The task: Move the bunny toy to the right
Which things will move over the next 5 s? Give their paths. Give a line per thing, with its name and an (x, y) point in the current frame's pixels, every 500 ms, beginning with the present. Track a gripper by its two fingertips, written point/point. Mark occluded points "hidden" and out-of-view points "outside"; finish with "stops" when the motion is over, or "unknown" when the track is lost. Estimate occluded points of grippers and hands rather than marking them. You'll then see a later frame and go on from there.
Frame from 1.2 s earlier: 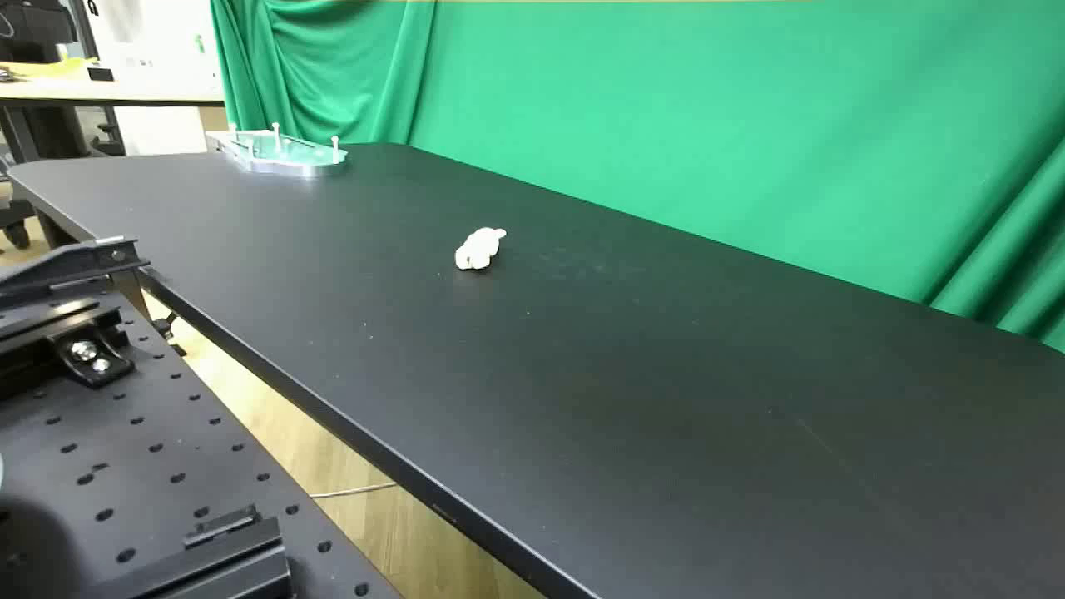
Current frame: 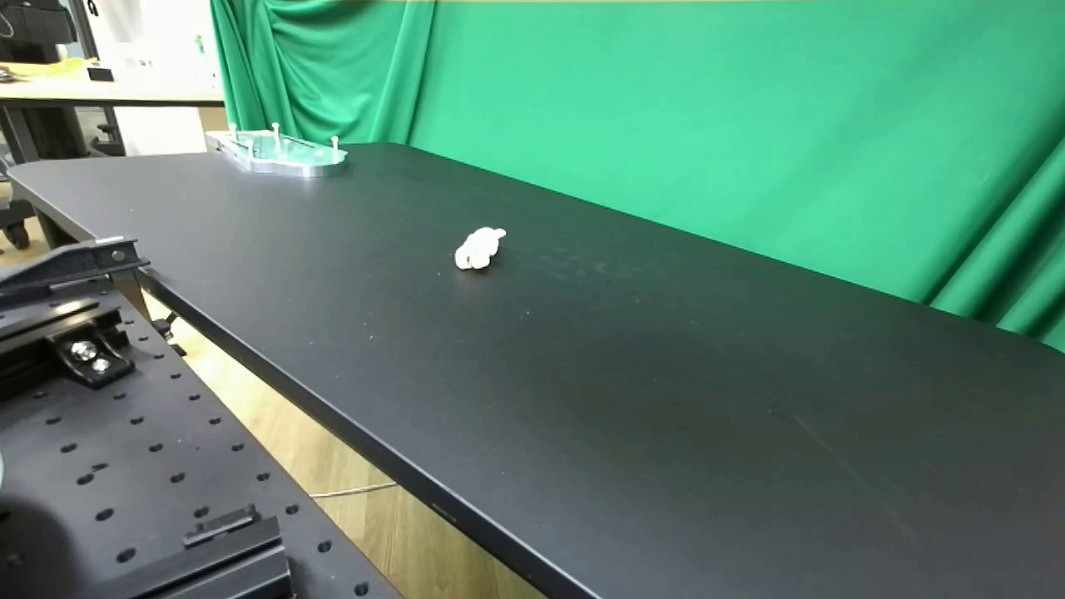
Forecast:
white bunny toy: (479, 248) (479, 248) (479, 248) (479, 248) (479, 248) (479, 248) (483, 246) (505, 240) (537, 232) (566, 241) (584, 275)
black Robotiq gripper: outside outside (421, 133)/(519, 145) (423, 184)/(510, 202) (428, 222)/(505, 243) (442, 239)/(506, 255) (460, 247)/(500, 257) (487, 243)/(516, 253) (520, 235)/(548, 246) (549, 244)/(579, 256) (566, 277)/(597, 291)

